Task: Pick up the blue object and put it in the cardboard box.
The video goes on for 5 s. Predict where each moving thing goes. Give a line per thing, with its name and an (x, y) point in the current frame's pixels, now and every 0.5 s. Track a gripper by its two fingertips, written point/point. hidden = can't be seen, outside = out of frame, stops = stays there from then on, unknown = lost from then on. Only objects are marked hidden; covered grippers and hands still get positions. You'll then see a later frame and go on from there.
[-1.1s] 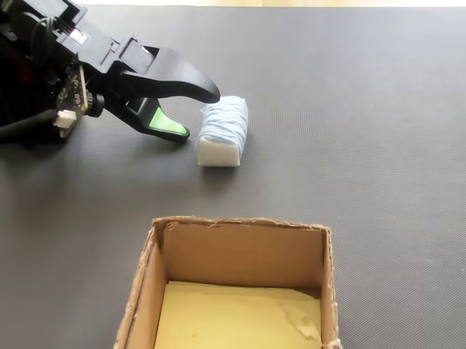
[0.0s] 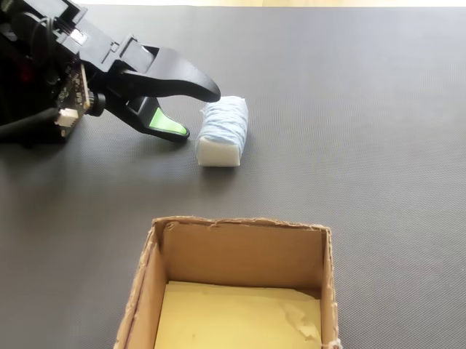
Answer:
white block wrapped in blue yarn: (223, 131) (223, 131) (223, 131) (223, 131) (223, 131) (223, 130) (227, 129) (230, 127) (235, 122) (250, 106) (231, 154)
black gripper with green pad: (218, 97)/(187, 135) (218, 97)/(187, 135) (218, 97)/(187, 135) (220, 97)/(188, 134) (225, 96)/(186, 131) (234, 92)/(191, 123) (241, 99)/(200, 128) (248, 106)/(209, 133) (257, 109)/(219, 136) (272, 94)/(237, 127) (247, 145)/(221, 175)

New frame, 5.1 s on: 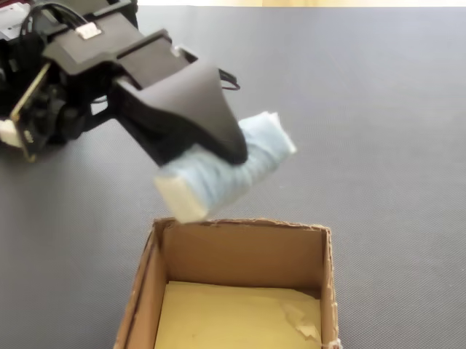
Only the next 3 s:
white block wrapped in blue yarn: (226, 167) (238, 263) (246, 321) stops
black gripper with green pad: (240, 159)/(216, 187) (226, 182)/(210, 215) (228, 154)/(215, 194) (254, 49)/(234, 101) (248, 47)/(224, 97) (233, 72)/(206, 114) (219, 96)/(189, 132)

